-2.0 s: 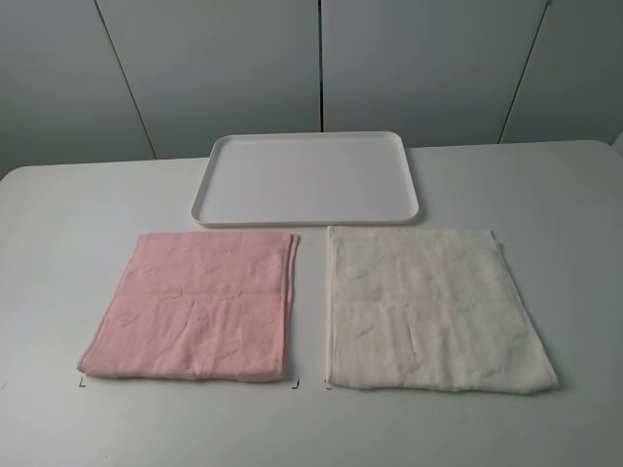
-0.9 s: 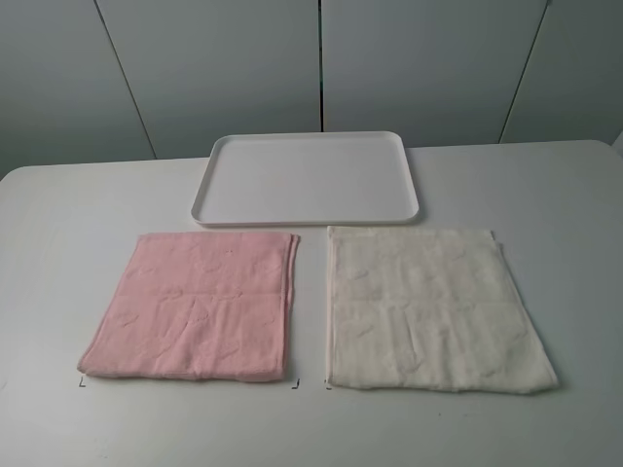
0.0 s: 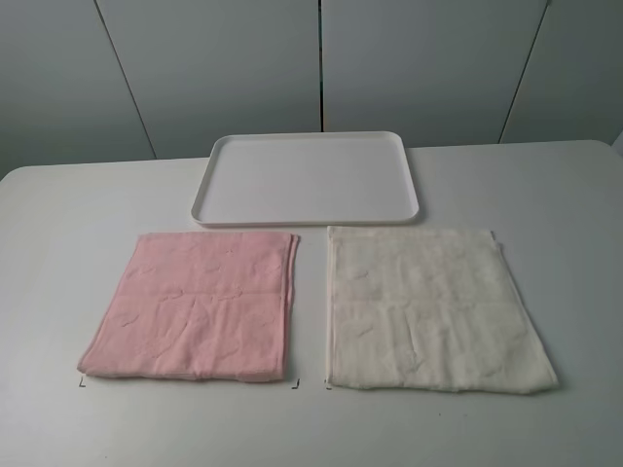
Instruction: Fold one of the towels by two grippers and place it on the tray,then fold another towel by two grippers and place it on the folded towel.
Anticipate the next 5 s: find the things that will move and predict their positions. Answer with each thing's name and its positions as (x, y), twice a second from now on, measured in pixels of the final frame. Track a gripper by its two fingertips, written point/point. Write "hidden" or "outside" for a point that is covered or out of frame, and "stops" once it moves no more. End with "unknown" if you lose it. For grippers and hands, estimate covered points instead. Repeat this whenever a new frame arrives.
left gripper: outside outside outside outside outside outside (68, 319)/(94, 250) (51, 382)/(78, 313) (69, 407)/(94, 341) (77, 411)/(100, 346) (78, 412)/(101, 347)
right gripper: outside outside outside outside outside outside (390, 265)/(415, 186) (342, 338)/(346, 266) (320, 383)/(318, 316) (304, 416)/(304, 347) (291, 427)/(292, 358)

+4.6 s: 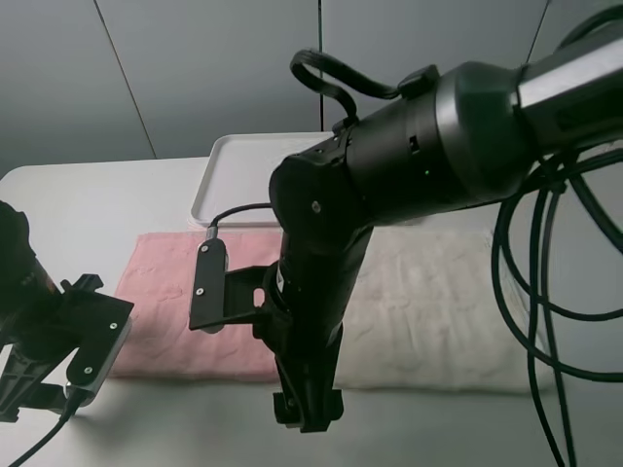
pink towel: (200, 305) (200, 305) (200, 305) (200, 305) (200, 307) (200, 309) (200, 309) (204, 294) (213, 277) (215, 270) (217, 268)
left gripper: (78, 412)/(101, 347) (78, 412)/(101, 347) (78, 412)/(101, 347) (78, 412)/(101, 347) (79, 409)/(101, 349) (91, 390)/(101, 358) (99, 363)/(101, 357) (105, 332)/(106, 326) (121, 286)/(122, 280) (140, 261)/(138, 251) (152, 263)/(138, 248)
right gripper: (300, 425)/(300, 356) (287, 428)/(288, 358) (274, 431)/(277, 361) (267, 425)/(270, 364) (267, 387)/(269, 370) (268, 374)/(269, 367) (267, 360)/(268, 353) (267, 322)/(269, 316) (275, 281)/(278, 275) (277, 257)/(288, 246) (271, 261)/(299, 239)

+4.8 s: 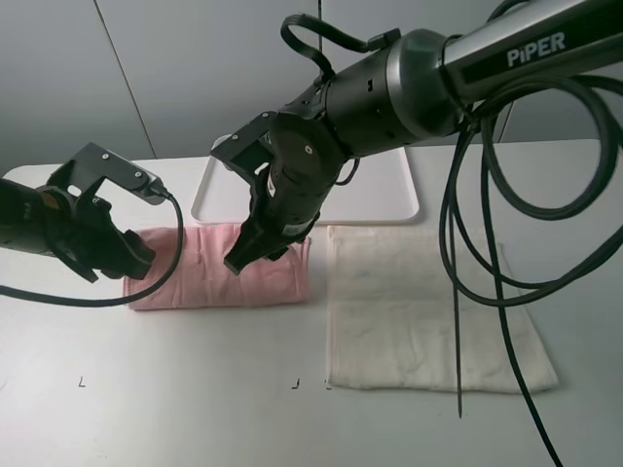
pink towel: (216, 268) (217, 269) (219, 271) (220, 272) (220, 272) (220, 272) (217, 273) (206, 272) (192, 270) (179, 272) (174, 274)
left gripper: (154, 258)/(146, 240) (149, 270)/(126, 259) (145, 283)/(105, 279) (141, 293)/(89, 294) stops
right gripper: (273, 260)/(295, 239) (268, 263)/(305, 238) (264, 265)/(316, 237) (260, 269)/(323, 239) (261, 277)/(319, 252) (262, 285)/(314, 266) (272, 285)/(293, 273) (255, 276)/(263, 268) (224, 264)/(231, 257) (179, 266)/(187, 261) (154, 273)/(161, 268)

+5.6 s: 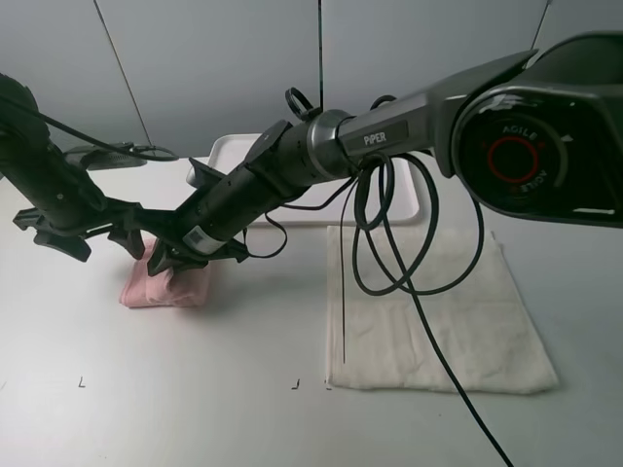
pink towel: (167, 274) (163, 273) (160, 271) (160, 269) (160, 269) (156, 267) (173, 241) (246, 160) (277, 167) (291, 179) (291, 179)
left gripper: (140, 259)/(86, 261) (144, 215)/(97, 231) (146, 182)/(106, 208) (146, 182)/(106, 208) (146, 182)/(106, 208) (146, 182)/(106, 208) (146, 182)/(106, 208) (146, 182)/(106, 208) (146, 182)/(106, 208) (158, 189)/(117, 210) (199, 216)/(157, 219)
right gripper: (149, 275)/(156, 270) (124, 266)/(151, 270) (101, 260)/(145, 270) (161, 240)/(199, 254) (176, 247)/(222, 262) (175, 258)/(200, 263) (193, 241)/(202, 241) (261, 157)/(271, 162) (285, 145)/(305, 160) (320, 131)/(374, 146) (404, 152)/(467, 142)

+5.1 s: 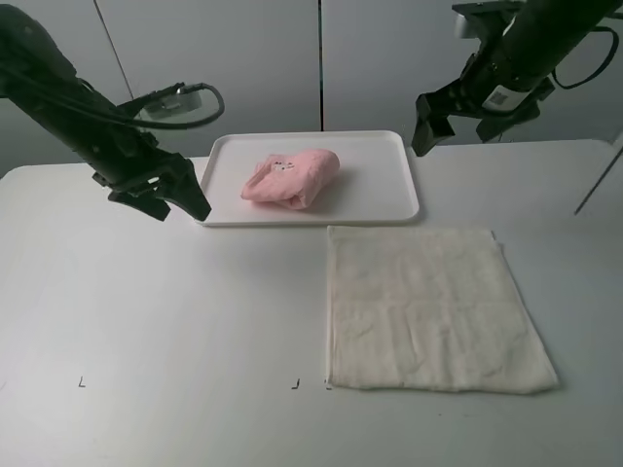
left gripper: (205, 220)/(164, 220) (234, 248)/(209, 235) (262, 277)/(254, 250) (288, 312)/(289, 273) (310, 354)/(311, 306) (333, 396)/(333, 339) (343, 415)/(343, 354) (346, 422)/(346, 359) (349, 424)/(349, 361) (351, 422)/(351, 359) (352, 419)/(352, 357)
right gripper: (418, 156)/(482, 141) (490, 169)/(537, 160) (562, 182)/(592, 179) (604, 221)/(616, 207) (607, 295)/(601, 247) (609, 368)/(587, 286) (605, 402)/(572, 308) (598, 412)/(557, 321) (588, 416)/(544, 326) (576, 411)/(535, 322) (565, 406)/(526, 318)

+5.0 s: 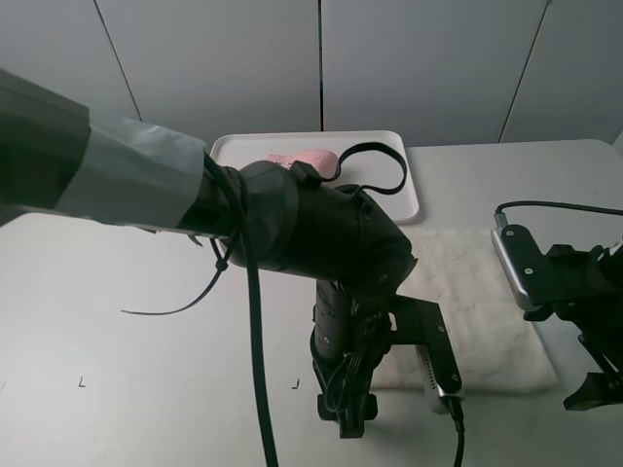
cream towel: (430, 309) (430, 309) (430, 309) (430, 309) (429, 309) (431, 310) (436, 314) (447, 320) (451, 306) (451, 288) (452, 269)
left gripper: (352, 419)/(352, 357) (352, 419)/(352, 357) (351, 419)/(351, 357) (350, 418)/(350, 357) (351, 411)/(351, 361) (355, 392)/(355, 368) (363, 374)/(363, 367) (366, 363)/(366, 356) (362, 321)/(362, 314) (371, 287)/(371, 280) (379, 253)/(379, 246)
right gripper: (565, 406)/(526, 318) (554, 413)/(516, 326) (545, 410)/(513, 337) (538, 407)/(509, 348) (519, 368)/(516, 352) (519, 366)/(517, 355) (522, 369)/(521, 358) (531, 379)/(530, 368) (521, 358)/(523, 349) (507, 313)/(508, 304) (492, 268)/(492, 260)

